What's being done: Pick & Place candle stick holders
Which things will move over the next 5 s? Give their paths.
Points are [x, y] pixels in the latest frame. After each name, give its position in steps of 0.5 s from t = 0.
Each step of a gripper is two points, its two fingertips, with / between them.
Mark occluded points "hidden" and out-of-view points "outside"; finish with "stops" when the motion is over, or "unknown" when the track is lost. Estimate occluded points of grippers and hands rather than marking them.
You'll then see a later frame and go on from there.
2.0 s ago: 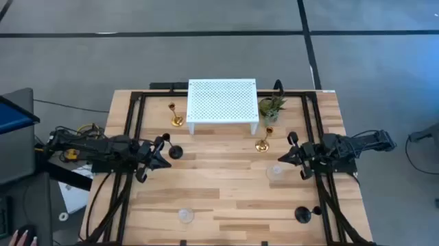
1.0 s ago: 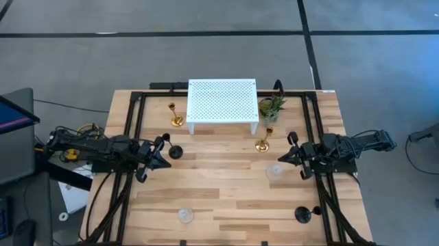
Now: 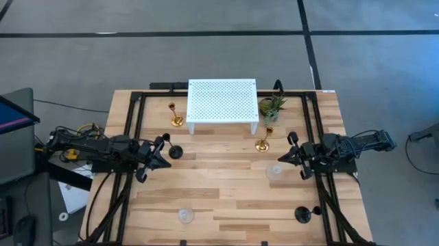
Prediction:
robot's left gripper: [172, 166]/[172, 166] [172, 166]/[172, 166] [172, 166]/[171, 166] [172, 166]/[171, 166] [171, 165]/[171, 165] [173, 162]/[173, 162] [169, 150]/[169, 150] [171, 154]/[171, 154] [170, 155]/[170, 155] [170, 156]/[170, 156] [167, 150]/[167, 150]

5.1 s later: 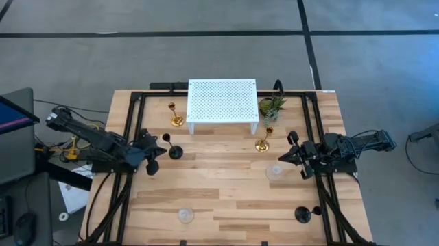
black candlestick holder: [173, 147] [173, 147] [173, 147] [173, 147] [173, 147] [174, 147] [182, 144] [191, 124] [197, 94] [202, 70] [200, 74]
robot's left gripper: [167, 150]/[167, 150] [168, 149]/[168, 150] [169, 142]/[171, 147] [173, 141]/[176, 148] [172, 135]/[176, 140] [174, 137]/[175, 138] [183, 137]/[183, 138] [195, 101]/[196, 102] [203, 65]/[204, 66] [200, 59]/[201, 59] [200, 64]/[200, 64]

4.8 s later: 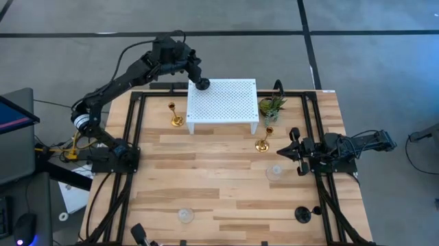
robot's left gripper: [200, 61]/[200, 61] [200, 65]/[200, 66] [201, 66]/[202, 66] [200, 65]/[203, 67] [204, 68]/[208, 72] [204, 65]/[209, 70] [200, 68]/[206, 75] [187, 76]/[192, 83] [184, 94]/[186, 99] [186, 119]/[186, 119] [172, 129]/[172, 130]

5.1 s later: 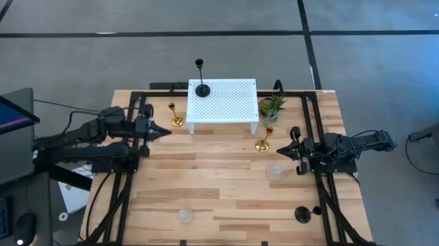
robot's left gripper: [172, 133]/[172, 133] [177, 140]/[177, 141] [178, 148]/[178, 148] stops
robot's right gripper: [277, 151]/[277, 151] [277, 151]/[277, 151] [277, 151]/[277, 151] [277, 150]/[277, 150] [277, 144]/[277, 144] [274, 146]/[274, 146] [271, 142]/[271, 142] [269, 139]/[272, 132] [266, 139]/[269, 131] [263, 136]/[266, 130] [263, 134]/[263, 134]

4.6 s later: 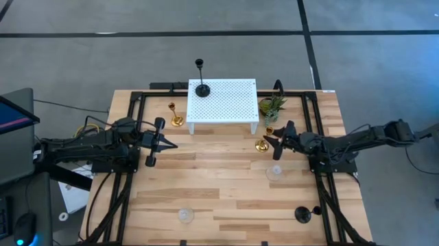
gold candlestick holder: [264, 141] [264, 142] [259, 138] [237, 114] [225, 87] [224, 84] [224, 80] stops
robot's right gripper: [263, 136]/[265, 131] [262, 135]/[263, 135] [258, 127]/[258, 127] [232, 107]/[232, 107] [220, 77]/[220, 77] [219, 66]/[219, 66] [220, 66]/[220, 66] [220, 68]/[220, 68] [218, 71]/[220, 68] [222, 77]/[226, 69] [247, 93]/[248, 88]

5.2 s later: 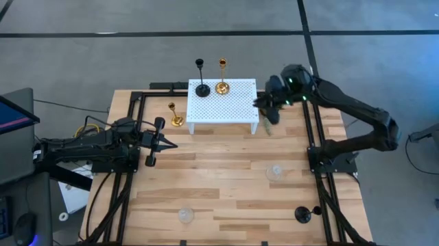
robot's right gripper: [253, 105]/[253, 102] [270, 131]/[270, 130] [278, 145]/[278, 145] [275, 154]/[275, 154] [279, 165]/[279, 165] [276, 170]/[278, 167] [273, 167]/[274, 164] [278, 165]/[281, 162] [278, 168]/[280, 165] stops

